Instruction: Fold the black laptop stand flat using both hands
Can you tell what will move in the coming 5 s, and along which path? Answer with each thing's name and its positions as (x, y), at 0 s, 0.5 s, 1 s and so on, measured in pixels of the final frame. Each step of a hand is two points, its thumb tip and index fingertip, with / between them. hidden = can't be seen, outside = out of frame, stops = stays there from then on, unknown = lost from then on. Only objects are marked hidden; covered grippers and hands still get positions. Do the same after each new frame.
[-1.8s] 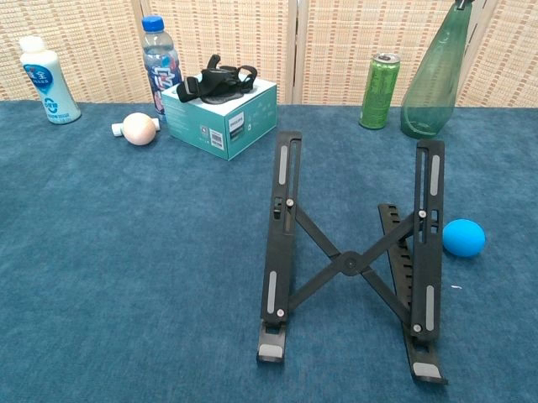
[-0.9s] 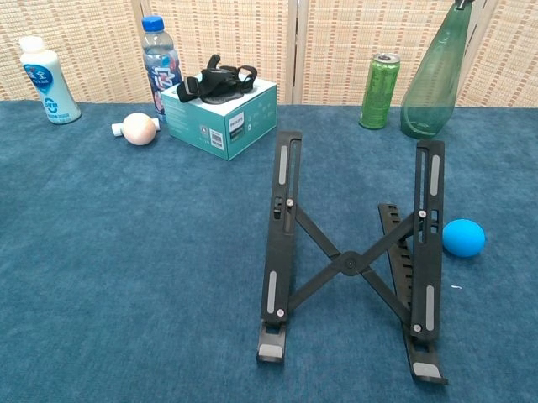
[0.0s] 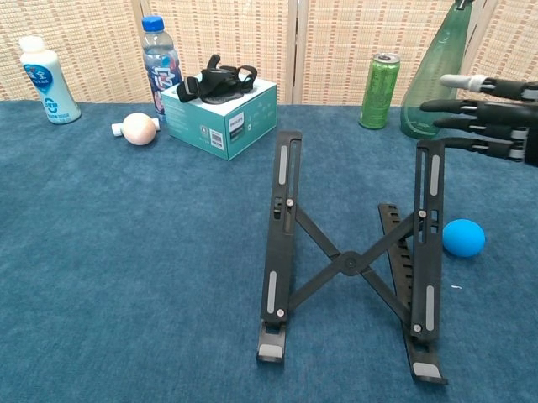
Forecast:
black folding laptop stand: (351, 254) (346, 256) (344, 260) (349, 270) (354, 285) (355, 290) stops
right robot hand: (536, 139)/(440, 80) (536, 149)/(416, 87) (536, 155)/(415, 84) (536, 165)/(453, 80) (536, 186)/(495, 91) (536, 182)/(522, 82) (536, 174)/(502, 78) (536, 212)/(454, 122) (536, 256)/(418, 168) (536, 298)/(404, 211) (536, 323)/(399, 237)

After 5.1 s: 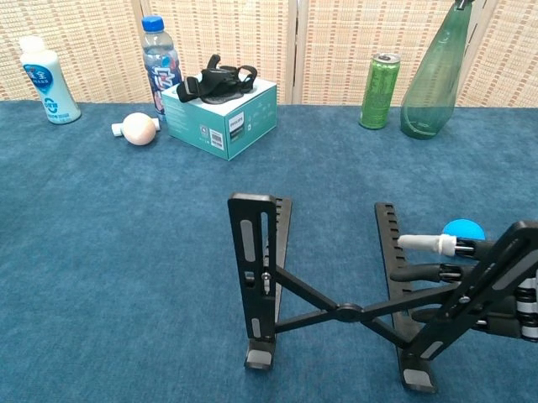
left robot hand: outside outside (40, 206)/(81, 162) (123, 253)/(162, 216) (160, 299)/(203, 262) (201, 320)/(245, 279) (209, 332)/(255, 288) (214, 343)/(263, 296) (218, 354)/(268, 305) (209, 325)/(257, 281) (158, 242)/(197, 203)
right robot hand: (536, 327)/(398, 241) (536, 196)/(465, 107) (536, 111)/(508, 19) (536, 105)/(511, 13) (536, 113)/(513, 23) (536, 119)/(519, 31) (536, 122)/(522, 35) (536, 125)/(524, 37) (536, 126)/(528, 38) (536, 136)/(522, 46) (536, 187)/(482, 95)

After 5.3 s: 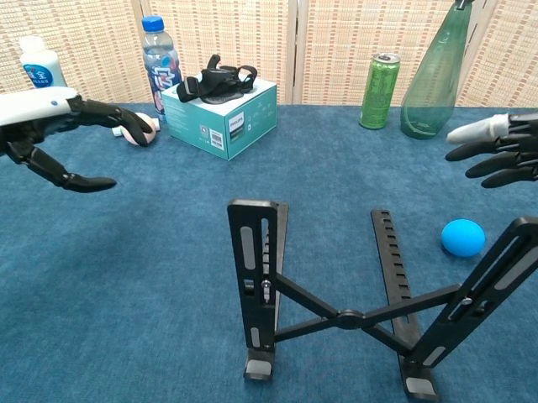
black folding laptop stand: (355, 299) (355, 299) (351, 291) (344, 272) (336, 280) (335, 283) (335, 283) (335, 283) (330, 281) (293, 268) (270, 262)
left robot hand: (115, 182)/(145, 145) (80, 156)/(108, 117) (68, 153)/(96, 115) (58, 148)/(88, 109) (60, 147)/(90, 108) (63, 150)/(93, 112) (65, 155)/(95, 117) (66, 163)/(97, 126) (69, 172)/(99, 135) (68, 172)/(97, 137) (80, 179)/(112, 140)
right robot hand: (536, 231)/(448, 139) (536, 260)/(417, 167) (490, 249)/(388, 139) (476, 181)/(420, 60) (496, 167)/(431, 20) (480, 226)/(398, 103) (456, 289)/(361, 197) (434, 300)/(342, 218) (410, 296)/(322, 220) (369, 277)/(289, 199) (350, 263)/(271, 180)

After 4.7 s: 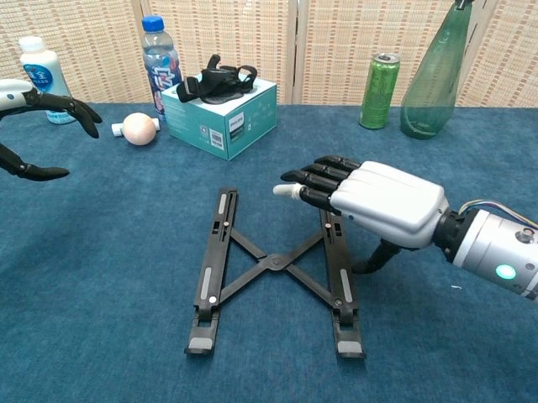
black folding laptop stand: (276, 263) (266, 262) (266, 262) (266, 262) (266, 262) (266, 262) (264, 261) (263, 261) (260, 256) (254, 254) (254, 260)
left robot hand: (68, 172)/(97, 137) (88, 184)/(121, 142) (147, 216)/(193, 149) (179, 223)/(223, 157) (186, 231)/(226, 165) (193, 237)/(233, 170) (199, 238)/(237, 173) (199, 240)/(238, 175) (204, 239)/(244, 174) (212, 239)/(250, 173) (201, 231)/(239, 164)
right robot hand: (351, 269)/(274, 190) (349, 259)/(269, 174) (362, 269)/(270, 185) (361, 280)/(268, 206) (348, 280)/(259, 208) (343, 275)/(256, 204) (340, 279)/(253, 211) (337, 280)/(248, 215) (322, 269)/(234, 202) (300, 262)/(212, 194) (299, 264)/(206, 192)

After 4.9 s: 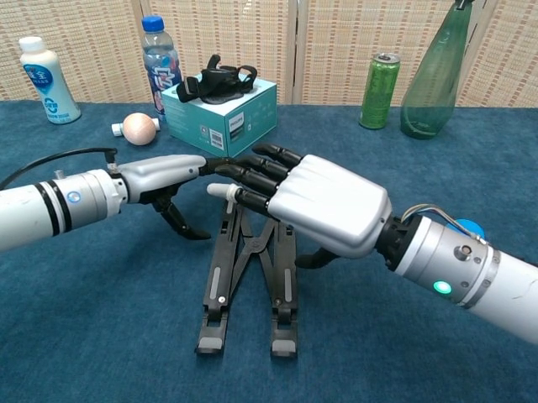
black folding laptop stand: (254, 260) (254, 260) (254, 260) (254, 260) (254, 260) (250, 259) (241, 255) (234, 251) (236, 245) (238, 247) (240, 255)
left robot hand: (210, 237)/(249, 170) (165, 208)/(198, 139) (147, 202)/(178, 133) (137, 198)/(165, 129) (134, 197)/(162, 128) (134, 196)/(161, 127) (134, 196)/(161, 127) (134, 197)/(161, 127) (137, 197)/(164, 128) (139, 195)/(166, 125) (134, 181)/(163, 109)
right robot hand: (296, 262)/(208, 189) (309, 274)/(200, 202) (323, 289)/(207, 250) (317, 291)/(201, 269) (303, 287)/(190, 269) (295, 285)/(183, 267) (280, 280)/(179, 263) (262, 270)/(185, 261) (257, 263)/(200, 262) (265, 257)/(190, 241) (289, 218)/(189, 169)

